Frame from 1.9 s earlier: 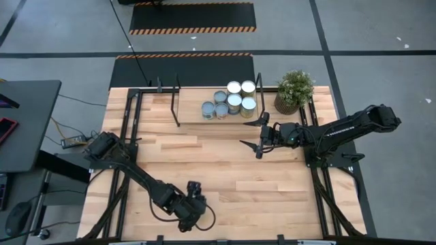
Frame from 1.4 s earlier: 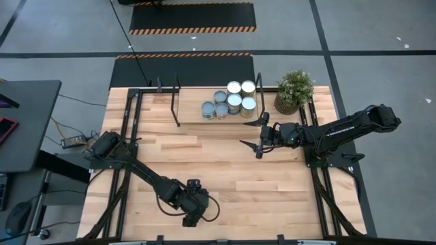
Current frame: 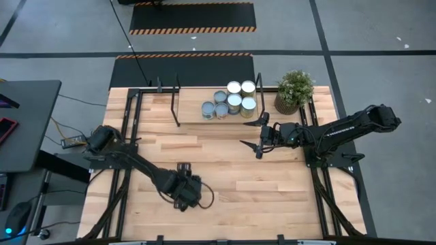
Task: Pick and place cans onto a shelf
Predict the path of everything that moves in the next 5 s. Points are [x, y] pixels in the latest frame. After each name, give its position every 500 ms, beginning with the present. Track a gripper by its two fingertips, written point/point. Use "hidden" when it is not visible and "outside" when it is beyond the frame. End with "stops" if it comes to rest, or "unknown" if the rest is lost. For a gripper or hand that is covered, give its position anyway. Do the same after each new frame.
robot's left gripper: [190, 178]/[189, 192] [192, 151]/[191, 164] [193, 125]/[193, 138] [191, 112]/[195, 123] stops

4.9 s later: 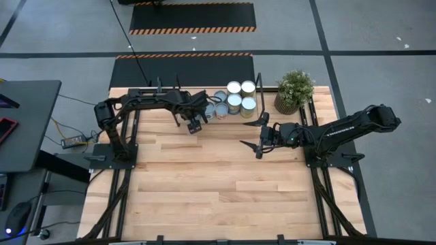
robot's left gripper: [191, 112]/[196, 123] [189, 113]/[193, 124] [190, 113]/[194, 125] [190, 111]/[195, 125] [190, 109]/[195, 124] [191, 107]/[197, 122] [189, 108]/[196, 123] [188, 116]/[191, 132] [188, 109]/[192, 125] [190, 107]/[193, 123] [186, 100]/[188, 117]
robot's right gripper: [239, 141]/[243, 124] [239, 141]/[243, 124] [239, 141]/[243, 124] [239, 141]/[243, 124] [239, 141]/[243, 124] [239, 141]/[243, 124] [239, 141]/[243, 124] [239, 140]/[243, 124] [238, 135]/[242, 119] stops

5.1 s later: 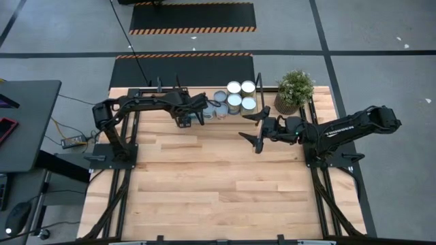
small teal can: [191, 116] hidden hidden hidden hidden hidden hidden hidden [187, 113] [184, 121] [183, 132]
robot's left gripper: [184, 98]/[186, 114] [188, 106]/[192, 122] [191, 99]/[195, 114] [185, 97]/[189, 113] [189, 98]/[192, 115] [188, 94]/[193, 109] [187, 85]/[192, 101] [184, 88]/[188, 103] [186, 100]/[188, 115] [188, 104]/[188, 121] [184, 100]/[186, 115]

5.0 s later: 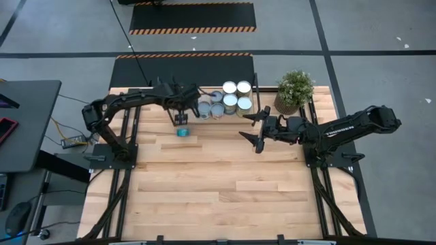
small teal can: [183, 132] [182, 132] [183, 131] [183, 133] [182, 137] [189, 165] [197, 185] [207, 203] [215, 221] [219, 231] [220, 231]
robot's left gripper: [184, 100]/[186, 115] [184, 119]/[184, 133] [179, 121]/[182, 134] [182, 123]/[183, 137] [184, 127]/[184, 134] [185, 125]/[185, 128] [191, 150]/[190, 155] [211, 180]/[202, 195] [216, 190]/[207, 205] [220, 204]/[211, 219] [223, 212]/[215, 229]
robot's right gripper: [239, 132]/[242, 116] [238, 133]/[242, 117] [238, 134]/[242, 118] [239, 133]/[242, 117] [239, 133]/[242, 117] [238, 134]/[242, 118] [238, 137]/[242, 121] [237, 149]/[238, 133] [240, 174]/[240, 158] [239, 196]/[236, 179] [239, 213]/[234, 196]

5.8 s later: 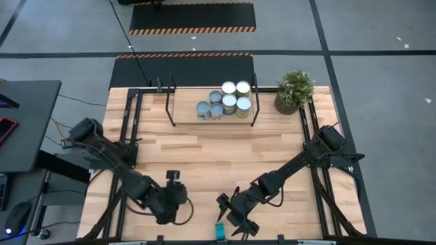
small teal can: [220, 231] [220, 231] [220, 231] [220, 232] [221, 232] [221, 232] [218, 224] [217, 206] [216, 190] [215, 185] [212, 180]
robot's left gripper: [186, 190]/[185, 199] [184, 183]/[184, 187] [185, 182]/[185, 185] [185, 182]/[185, 185] [186, 182]/[185, 185] [186, 182]/[185, 185] [187, 182]/[187, 186] [191, 180]/[191, 187] [194, 184]/[192, 193] [200, 183]/[198, 192] [205, 180]/[202, 183]
robot's right gripper: [232, 237]/[219, 223] [230, 237]/[216, 224] [228, 243]/[213, 232] [229, 237]/[213, 228] [227, 236]/[216, 230] [226, 233]/[216, 225] [221, 226]/[216, 221] [218, 202]/[215, 196] [220, 189]/[218, 184] [219, 186]/[219, 183] [216, 180]/[217, 178]

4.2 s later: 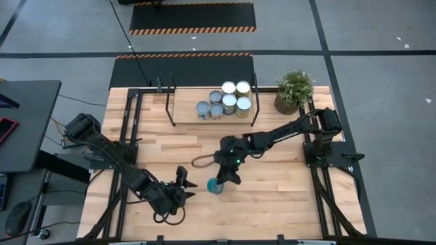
small teal can: [215, 186] [215, 184] [210, 178] [208, 176] [206, 175] [206, 174] [202, 162] [197, 146] [193, 133] [191, 126] [189, 119]
robot's left gripper: [197, 186]/[195, 193] [202, 181]/[198, 189] [205, 177]/[202, 180] [207, 174]/[204, 177] [208, 177]/[206, 178] [208, 176]/[206, 179] [195, 164]/[194, 168] [190, 143]/[190, 148] [195, 138]/[195, 143] [188, 128]/[189, 133] [189, 117]/[191, 122]
robot's right gripper: [219, 185]/[217, 181] [219, 184]/[219, 182] [213, 177]/[215, 176] [211, 176]/[213, 175] [210, 175]/[212, 174] [209, 169]/[211, 168] [215, 163]/[215, 161] [229, 157]/[228, 151] [234, 166]/[232, 158] stops

